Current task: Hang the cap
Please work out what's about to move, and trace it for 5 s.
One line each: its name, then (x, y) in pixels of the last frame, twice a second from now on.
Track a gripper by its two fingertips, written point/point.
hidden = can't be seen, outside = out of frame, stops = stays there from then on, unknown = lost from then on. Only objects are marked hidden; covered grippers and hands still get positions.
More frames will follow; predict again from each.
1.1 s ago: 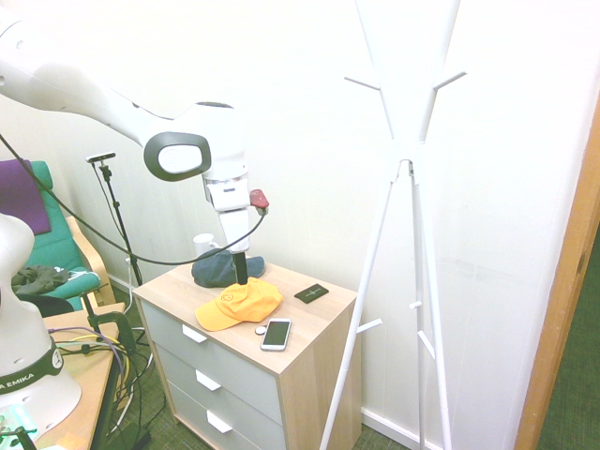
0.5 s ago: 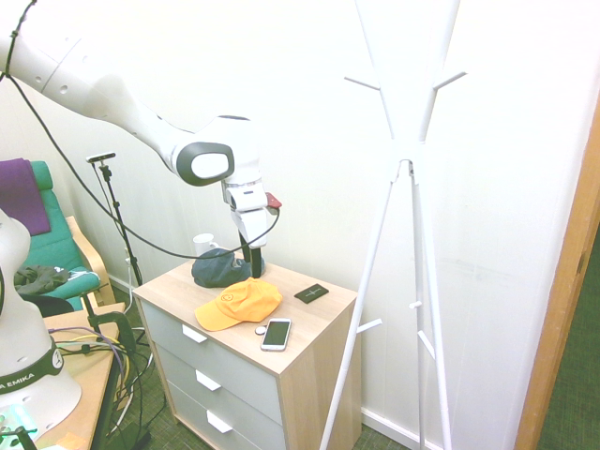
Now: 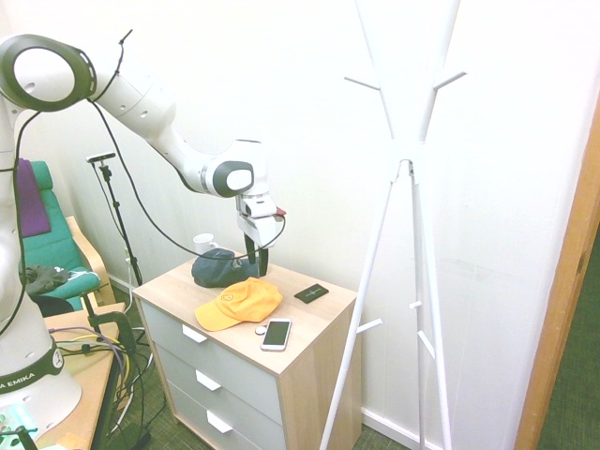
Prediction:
yellow baseball cap: (241, 304) (241, 304) (241, 304) (242, 304) (245, 305) (255, 296) (274, 273) (293, 250) (293, 210) (290, 162) (291, 106)
gripper: (263, 270)/(253, 260) (256, 274)/(245, 264) (254, 283)/(242, 274) (257, 284)/(248, 277) (262, 287)/(257, 282) (266, 283)/(265, 282) (274, 262)/(273, 262) (284, 223)/(283, 223) (282, 180)/(282, 181) (280, 130)/(280, 132) (276, 70)/(276, 73)

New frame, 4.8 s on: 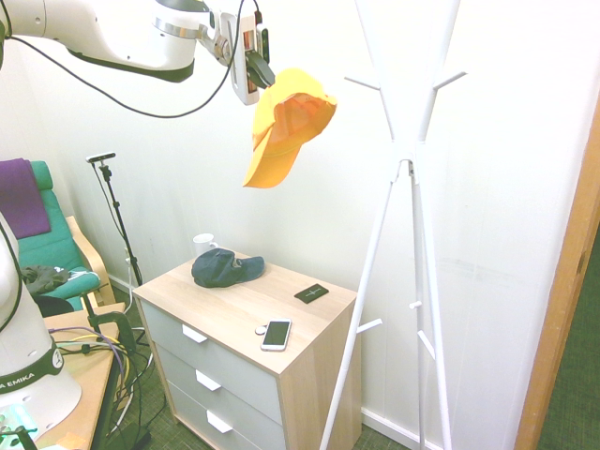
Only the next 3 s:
yellow baseball cap: (288, 124) (296, 79) (324, 105) (326, 126) (332, 136) (353, 143) (347, 143)
gripper: (276, 89)/(276, 92) (281, 40)/(282, 43) (310, 64)/(310, 67) (309, 91)/(309, 93) (306, 108)/(306, 110) (304, 106)/(304, 112) (303, 100)/(301, 120)

